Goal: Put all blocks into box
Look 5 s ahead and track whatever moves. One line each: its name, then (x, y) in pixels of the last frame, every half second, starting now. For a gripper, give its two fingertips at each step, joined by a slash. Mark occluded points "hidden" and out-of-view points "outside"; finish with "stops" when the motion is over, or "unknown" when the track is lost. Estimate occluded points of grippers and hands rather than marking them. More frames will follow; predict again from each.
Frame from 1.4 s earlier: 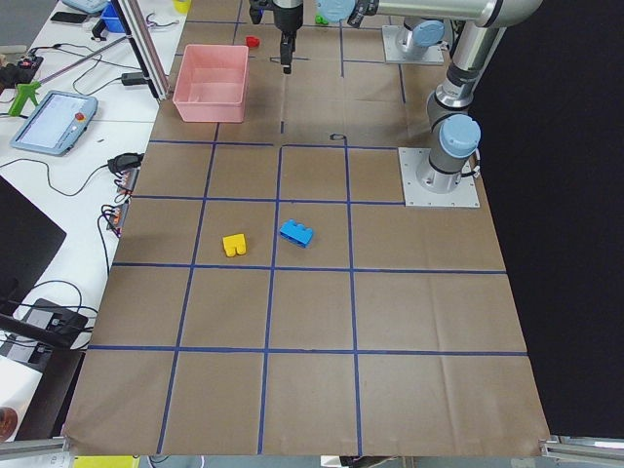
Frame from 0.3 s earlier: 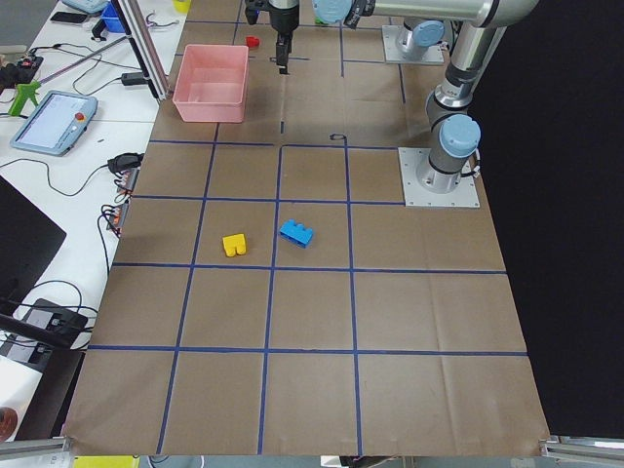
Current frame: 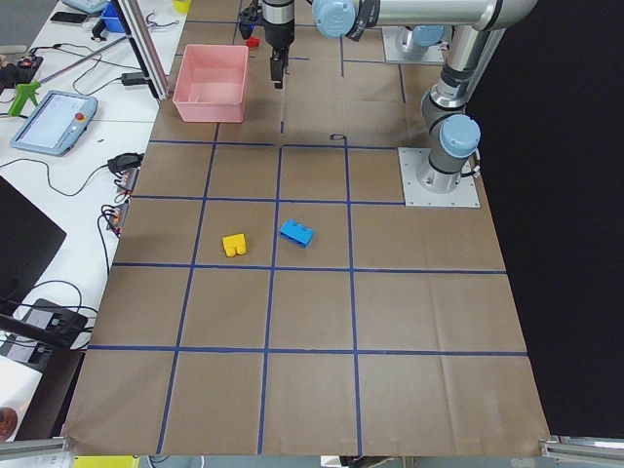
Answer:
robot's left gripper: (280, 84)/(284, 64) (276, 137)/(285, 113) (284, 180)/(303, 156) (284, 203)/(302, 181) (271, 231)/(288, 210) (272, 238)/(286, 216) (278, 240)/(292, 219) (282, 242)/(296, 221) (286, 244)/(299, 225) stops
robot's right gripper: outside outside outside outside outside (301, 1)/outside (313, 12)/(314, 1) (320, 14)/(322, 3) (322, 19)/(324, 8) stops

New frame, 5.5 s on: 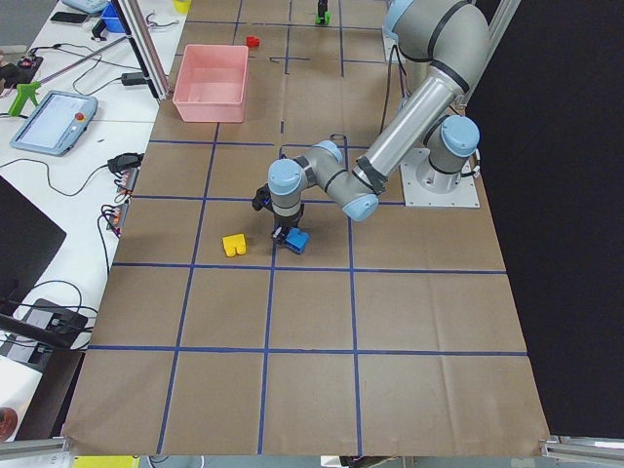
blue block: (293, 238) (272, 196) (253, 154) (236, 114) (218, 73) (211, 79) hidden hidden hidden hidden hidden
green block: (323, 18) (323, 18) (323, 17) (322, 15) (322, 14) (321, 12) (313, 6) (300, 2) (274, 16) (247, 29) (224, 44)
robot's left gripper: (284, 242)/(294, 228) (268, 214)/(277, 197) (242, 157)/(247, 141) (221, 106)/(223, 92) (213, 77)/(213, 64) (208, 84)/(208, 72) (206, 91)/(206, 78) (204, 81)/(204, 63) (200, 77)/(201, 58) (192, 120)/(193, 98) (196, 188)/(194, 162)
robot's right gripper: (324, 25)/(327, 14) (326, 27)/(329, 16) (326, 27)/(329, 16) (327, 25)/(328, 21) (326, 21)/(327, 18) (325, 16)/(326, 14) (324, 6)/(325, 5) outside (278, 8)/(278, 7) (243, 23)/(243, 23) (231, 40)/(231, 40)

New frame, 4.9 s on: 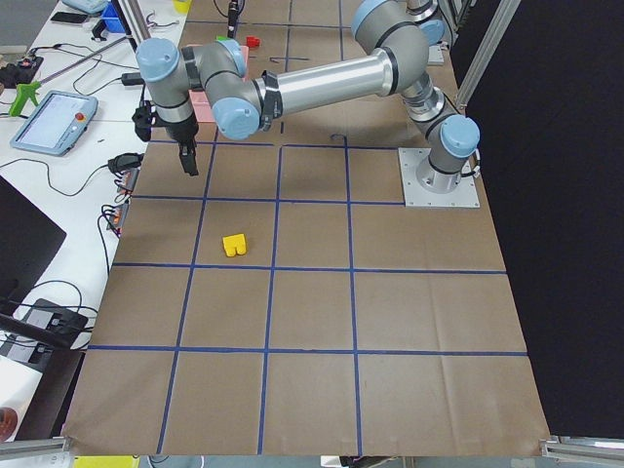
yellow block: (234, 245) (234, 245) (234, 245) (234, 245) (234, 245) (234, 244) (233, 244) (228, 241) (211, 198) (196, 148) (200, 95)
green block: (223, 41) (231, 70) (236, 91) (236, 91) (236, 91) (236, 91) (236, 91) (236, 91) hidden hidden (236, 91)
red block: (253, 42) (253, 42) (253, 42) (253, 42) (253, 42) (253, 42) (253, 42) (252, 39) (246, 26) (241, 14) hidden
robot's left gripper: (195, 182)/(193, 156) (205, 218)/(202, 192) (221, 242)/(215, 217) (230, 252)/(224, 227) (235, 255)/(229, 231) (240, 257)/(234, 233) (240, 255)/(236, 237) (234, 253)/(231, 237) (215, 233)/(214, 216) (195, 157)/(198, 141) (202, 97)/(204, 83)
robot's right gripper: (231, 40)/(231, 39) (233, 33)/(233, 32) (244, 16)/(241, 6) (251, 23)/(249, 10) (255, 39)/(255, 25) (254, 46)/(254, 33) (254, 50)/(254, 39) (259, 48)/(259, 43) (255, 37)/(256, 32) (249, 22)/(249, 17) (246, 37)/(247, 35)

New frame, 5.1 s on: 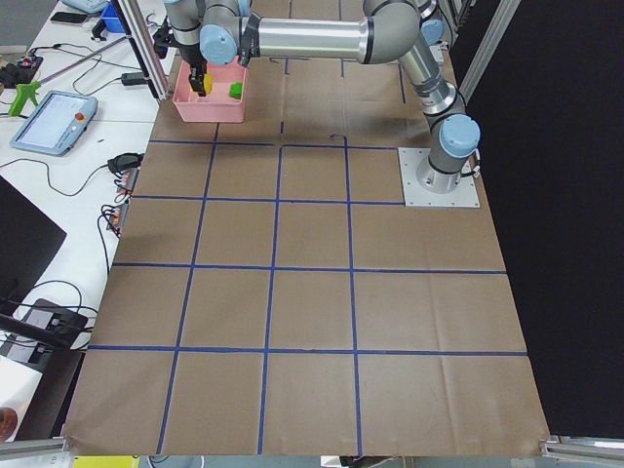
yellow block: (201, 83) (204, 78) (206, 76) (210, 79) (220, 89) (228, 97) stops
red block: hidden (234, 77) (228, 74) (221, 71) stops
robot's left gripper: (205, 91)/(207, 77) (207, 88)/(208, 74) (208, 87)/(209, 75) (210, 89)/(210, 75) (204, 89)/(203, 70) (215, 90)/(218, 69) (260, 85)/(265, 65) (279, 75)/(285, 56) stops
robot's right gripper: (246, 44)/(247, 42) (243, 59)/(246, 59) (240, 56)/(248, 55) (241, 43)/(246, 38) (245, 8)/outside (279, 5)/outside (305, 2)/outside outside stops

